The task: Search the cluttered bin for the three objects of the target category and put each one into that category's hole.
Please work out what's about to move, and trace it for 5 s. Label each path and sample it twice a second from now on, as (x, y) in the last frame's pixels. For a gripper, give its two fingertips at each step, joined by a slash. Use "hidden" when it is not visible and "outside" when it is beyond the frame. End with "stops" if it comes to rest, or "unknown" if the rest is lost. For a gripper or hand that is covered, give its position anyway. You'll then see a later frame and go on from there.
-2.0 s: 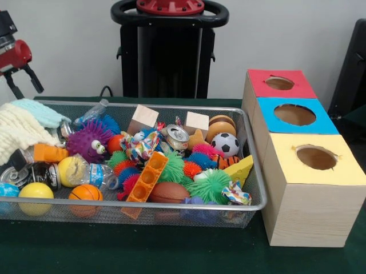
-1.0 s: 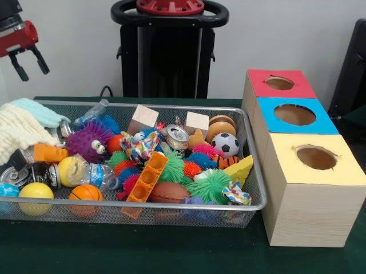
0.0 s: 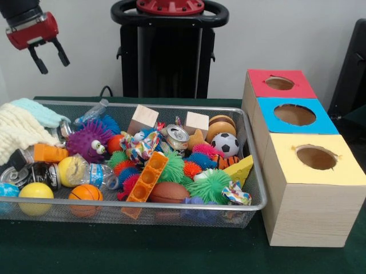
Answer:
small crushed clear plastic bottle: (91, 114) (91, 114) (91, 114) (91, 114) (91, 114) (91, 114) (93, 114) (97, 115) (99, 122) (98, 121) (96, 115)
gripper: (64, 67)/(48, 73) (58, 80)/(39, 85) (47, 80)/(28, 83) (58, 86)/(40, 89) (66, 93)/(50, 94) (77, 93)/(62, 94) (93, 101)/(77, 103) (107, 110)/(93, 112) (109, 120)/(95, 122) (105, 117)/(92, 119) (98, 104)/(84, 105)

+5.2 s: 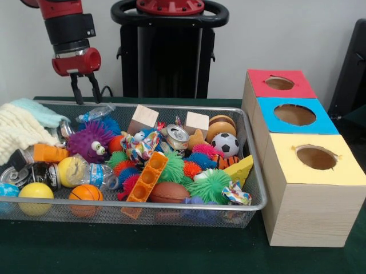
small crushed clear plastic bottle: (95, 114) (98, 113) (109, 118) (109, 120) (108, 119) (108, 117) (108, 114) stops
gripper: (97, 102)/(83, 103) (109, 106)/(95, 108) (123, 109)/(108, 111) (123, 111)/(108, 112) (123, 111)/(108, 113) (121, 109)/(107, 111) (114, 105)/(100, 107) (106, 103)/(93, 105) (101, 95)/(88, 98) (104, 94)/(92, 98) (105, 96)/(94, 100)

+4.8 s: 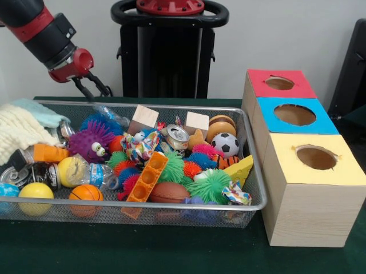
gripper: (106, 96)/(95, 100) (101, 95)/(90, 100) (88, 90)/(76, 96) (91, 71)/(79, 80) (104, 56)/(91, 68) (118, 67)/(106, 80) (116, 79)/(103, 93) (104, 83)/(92, 97) (104, 86)/(91, 100) (109, 91)/(96, 106) (109, 96)/(97, 111)

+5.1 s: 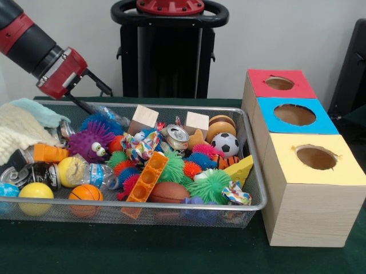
small crushed clear plastic bottle: (110, 115) (110, 115) (110, 115) (110, 115) (110, 115) (110, 115) (110, 115) (112, 116) (118, 118) (125, 117) (127, 117)
gripper: (109, 96)/(97, 111) (108, 99)/(96, 113) (104, 102)/(92, 116) (101, 104)/(89, 117) (99, 103)/(86, 117) (99, 105)/(87, 118) (104, 100)/(92, 113) (109, 99)/(98, 112) (124, 99)/(113, 112) (127, 104)/(127, 104) (128, 104)/(128, 104)

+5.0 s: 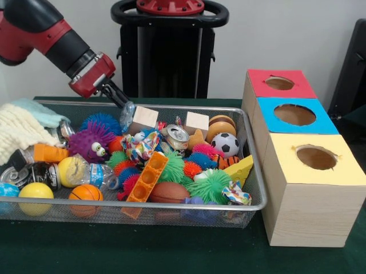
gripper: (128, 104)/(128, 104) (117, 100)/(117, 100) (109, 98)/(104, 102) (119, 95)/(104, 106) (103, 94)/(86, 102) (96, 97)/(77, 103) (109, 101)/(91, 107) (129, 95)/(111, 101) (124, 93)/(106, 98) (107, 92)/(89, 96) (112, 93)/(94, 97)

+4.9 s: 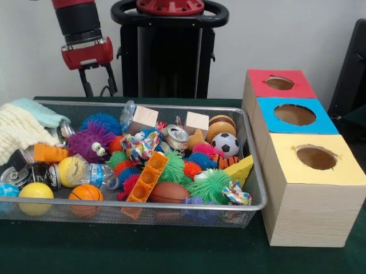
gripper: (111, 93)/(93, 97) (107, 91)/(89, 95) (96, 85)/(77, 87) (100, 81)/(80, 83) (105, 78)/(86, 80) (122, 89)/(103, 91) (138, 97)/(119, 100) (139, 98)/(121, 100) (144, 102)/(126, 104) (142, 104)/(124, 105) (142, 104)/(124, 106)

